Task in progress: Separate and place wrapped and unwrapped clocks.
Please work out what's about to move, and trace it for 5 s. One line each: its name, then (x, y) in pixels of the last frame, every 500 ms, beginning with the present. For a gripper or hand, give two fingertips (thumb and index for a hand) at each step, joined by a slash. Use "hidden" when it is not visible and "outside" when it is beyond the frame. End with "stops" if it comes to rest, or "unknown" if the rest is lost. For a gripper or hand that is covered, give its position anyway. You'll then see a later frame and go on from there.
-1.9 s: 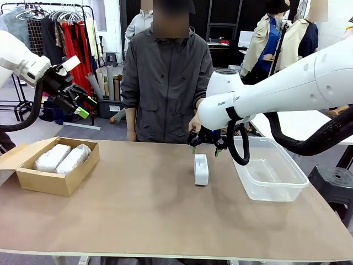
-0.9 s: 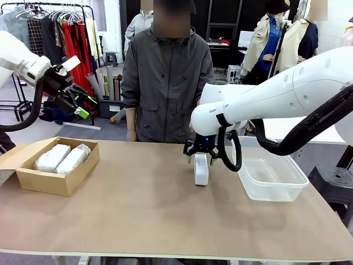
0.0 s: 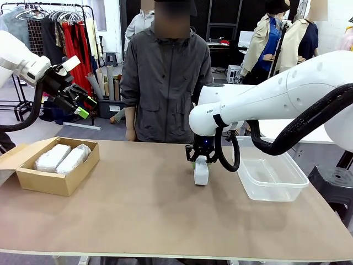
white rectangular clock: (201, 169) (204, 163) (207, 146) (208, 127) (209, 117) (209, 114) (208, 115) (208, 115) (210, 113) (224, 112) (248, 116)
hand on the left: (135, 142)/(131, 148) (140, 123)/(138, 129) (145, 114)/(145, 121) (150, 113)/(151, 120) outside (155, 114)/(156, 120) stops
robot's right gripper: (206, 169)/(194, 168) (208, 162)/(197, 161) (211, 144)/(199, 145) (213, 124)/(200, 125) (214, 113)/(200, 114) (213, 110)/(200, 111) (213, 112)/(200, 112) (213, 112)/(200, 112) (212, 112)/(199, 112) (225, 104)/(212, 106) (262, 118)/(251, 121)

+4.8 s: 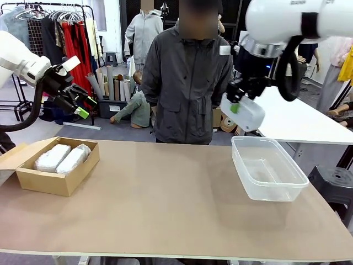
white rectangular clock: (242, 112) (257, 121) (272, 130) (281, 135) (280, 137) (279, 134) (276, 135) (271, 140) (267, 151) (268, 160) (270, 167)
robot's right gripper: (246, 109)/(234, 112) (280, 130)/(269, 132) (282, 132)/(271, 134) (282, 132)/(271, 135) (282, 133)/(271, 136) (281, 134)/(270, 136) (279, 130)/(269, 131) (273, 138)/(264, 139) (268, 149)/(259, 151) (270, 158)/(261, 161) (271, 165)/(262, 167)

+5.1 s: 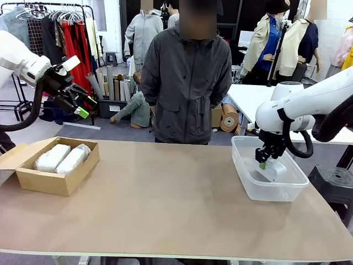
robot's right gripper: (271, 165)/(262, 168) (271, 167)/(262, 169) (275, 165)/(259, 169) (277, 159)/(260, 163) (279, 146)/(263, 150) (279, 147)/(262, 152) (279, 147)/(262, 152) (267, 145)/(254, 150) (256, 117)/(249, 125) (254, 97)/(256, 108) (263, 93)/(271, 105)

